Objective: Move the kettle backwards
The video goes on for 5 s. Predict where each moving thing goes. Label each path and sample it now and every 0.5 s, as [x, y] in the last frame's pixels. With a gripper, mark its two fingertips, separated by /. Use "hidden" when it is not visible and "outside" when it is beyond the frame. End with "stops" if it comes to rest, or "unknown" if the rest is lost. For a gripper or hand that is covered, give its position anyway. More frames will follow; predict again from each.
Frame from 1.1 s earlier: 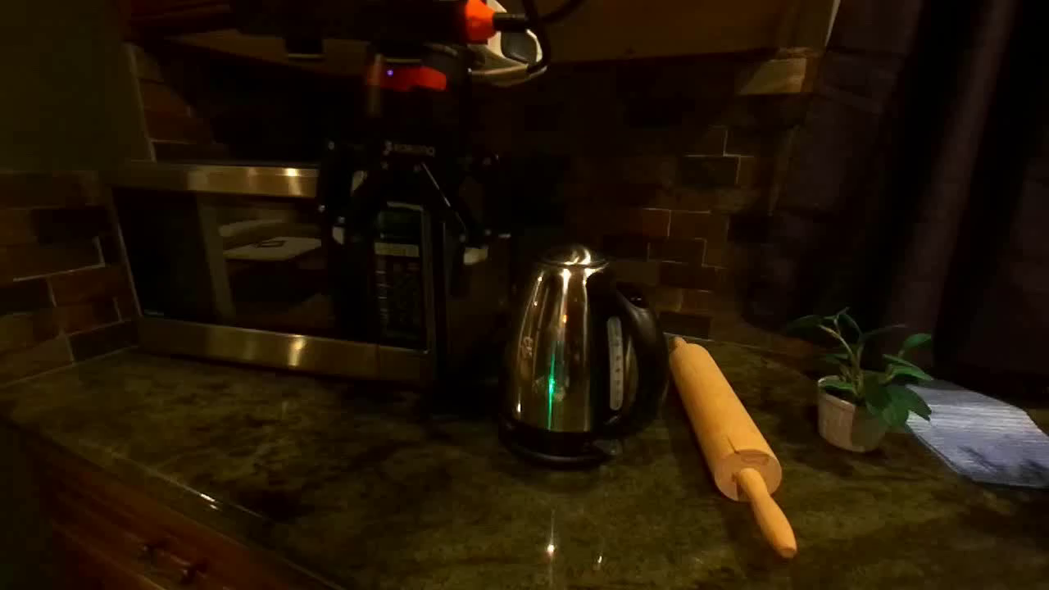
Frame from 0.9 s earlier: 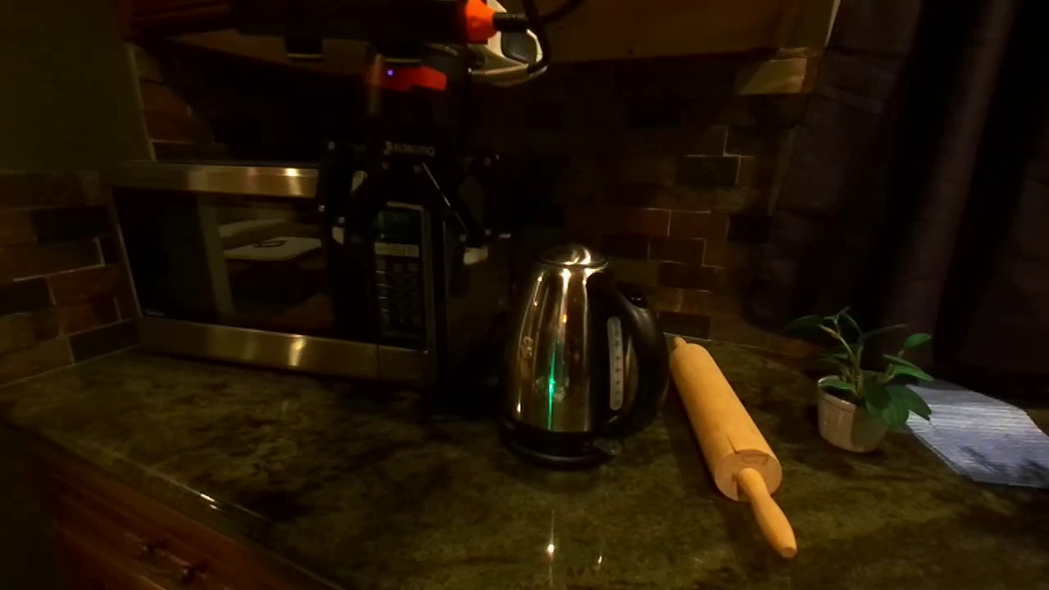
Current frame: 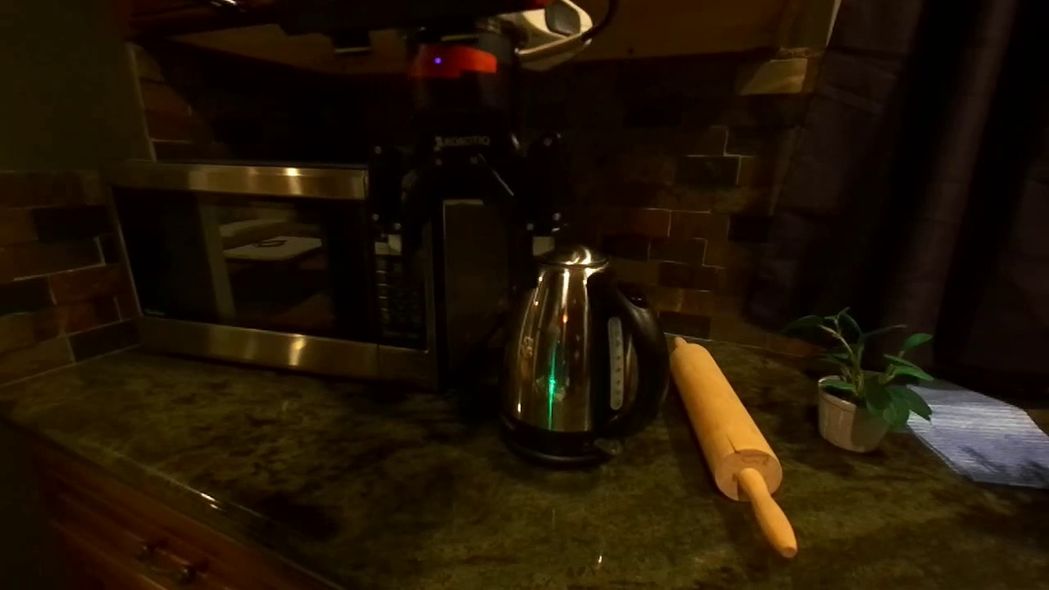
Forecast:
black two-finger gripper: [397, 275]/[539, 279] [505, 312]/[675, 321] [502, 364]/[639, 388] [487, 381]/[611, 408] [481, 402]/[592, 431] [490, 423]/[593, 453] [497, 432]/[593, 462] [499, 431]/[593, 462] [501, 427]/[595, 457] [507, 417]/[600, 445] [518, 402]/[608, 426]

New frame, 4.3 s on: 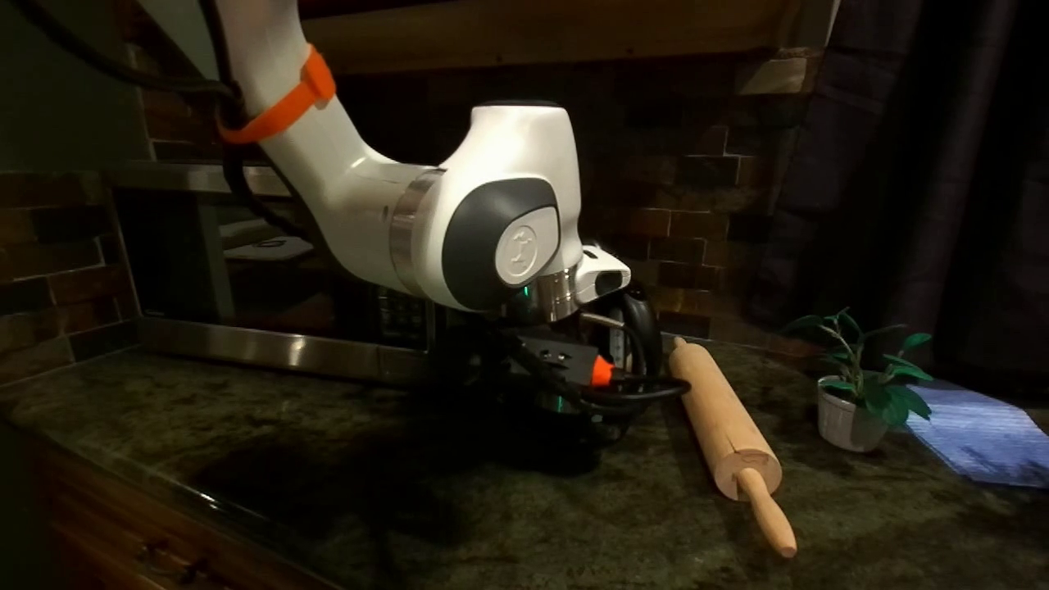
stainless steel kettle: [577, 354] [581, 344] [585, 335] [588, 329] [589, 327] [587, 322] [568, 307] [562, 300] stops
black two-finger gripper: [502, 424]/[597, 454] [512, 409]/[604, 435] [523, 394]/[612, 416] [529, 386]/[615, 406] [532, 383]/[617, 402] [532, 377]/[615, 395] [516, 358]/[596, 374] [517, 349]/[592, 362] [520, 349]/[595, 363] [517, 352]/[594, 366] [488, 367]/[576, 376]

